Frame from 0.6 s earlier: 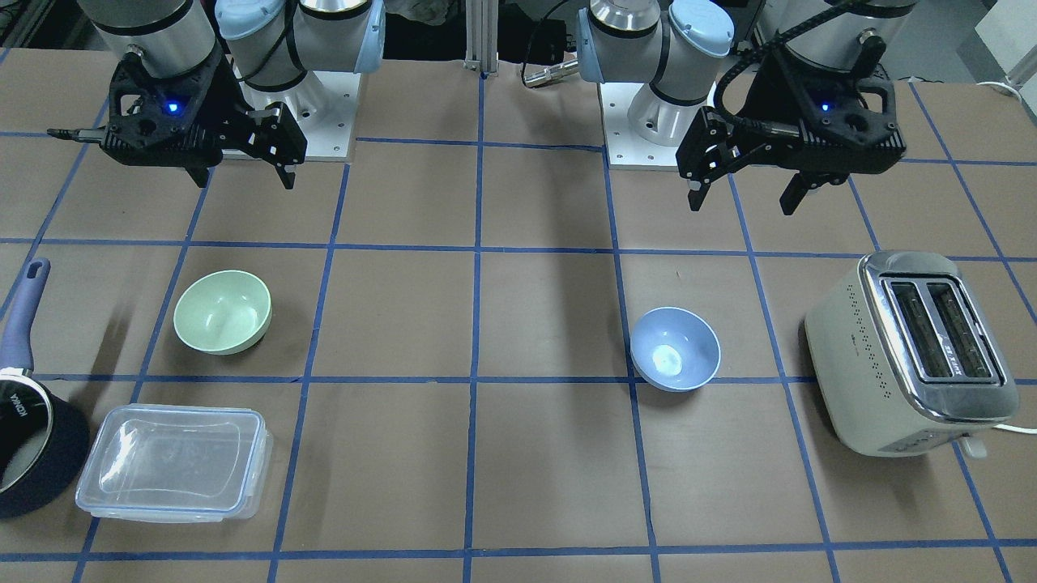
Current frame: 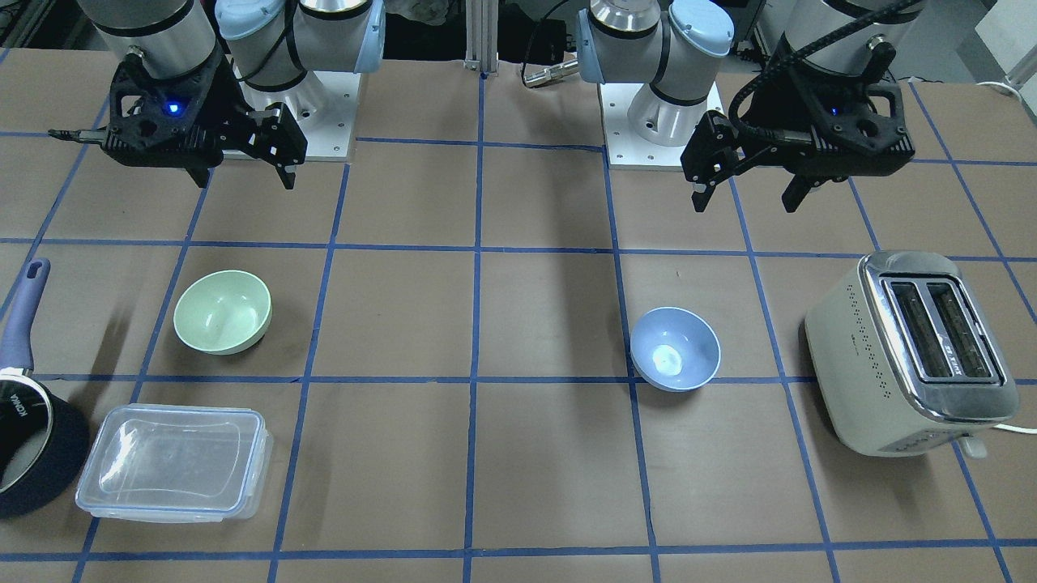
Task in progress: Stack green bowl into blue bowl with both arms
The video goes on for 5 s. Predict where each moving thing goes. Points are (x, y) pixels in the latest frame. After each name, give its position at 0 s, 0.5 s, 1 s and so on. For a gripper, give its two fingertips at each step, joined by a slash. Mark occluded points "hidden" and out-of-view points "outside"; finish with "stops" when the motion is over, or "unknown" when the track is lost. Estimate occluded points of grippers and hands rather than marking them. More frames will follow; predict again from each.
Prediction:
green bowl: (222, 313) (222, 313) (222, 313) (222, 313) (222, 313) (222, 313) (215, 312) (207, 311) (210, 312) (228, 314) (297, 315)
blue bowl: (674, 348) (674, 348) (674, 348) (674, 348) (674, 348) (674, 348) (604, 341) (529, 333) (485, 332) (481, 340) (480, 345)
robot's left gripper: (782, 206)/(700, 206) (776, 210)/(695, 211) (731, 249)/(659, 249) (672, 308)/(611, 307) (657, 334)/(603, 333) (644, 342)/(620, 342) (612, 356)/(609, 356) (470, 328)/(467, 328) (443, 340)/(440, 341) (469, 344)/(444, 346) (598, 315)/(525, 315)
robot's right gripper: (288, 184)/(210, 183) (289, 184)/(210, 183) (288, 187)/(210, 186) (221, 237)/(147, 230) (182, 307)/(115, 305) (204, 327)/(144, 328) (205, 333)/(172, 334) (184, 327)/(179, 327) (157, 316)/(153, 316) (166, 320)/(162, 320) (259, 330)/(256, 330)

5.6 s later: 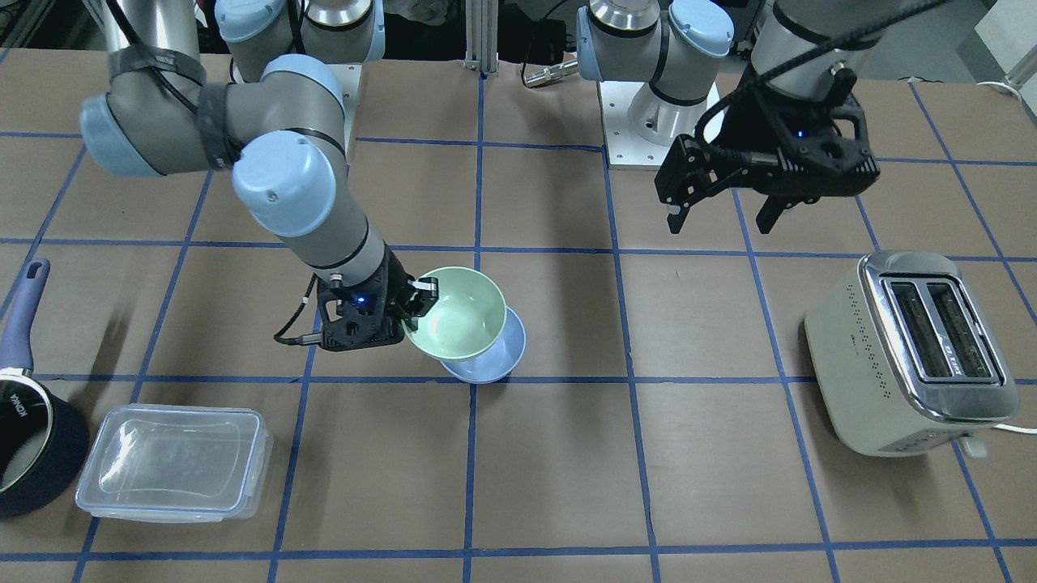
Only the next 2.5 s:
green bowl: (455, 313) (466, 323) (477, 334) stops
robot's left gripper: (756, 229)/(675, 229) (761, 221)/(682, 219) (774, 221)/(693, 220) stops
robot's right gripper: (413, 322)/(410, 323) (445, 328)/(441, 329) (454, 329)/(425, 332) (400, 320)/(333, 322) (292, 244)/(214, 241) (260, 190)/(176, 183)

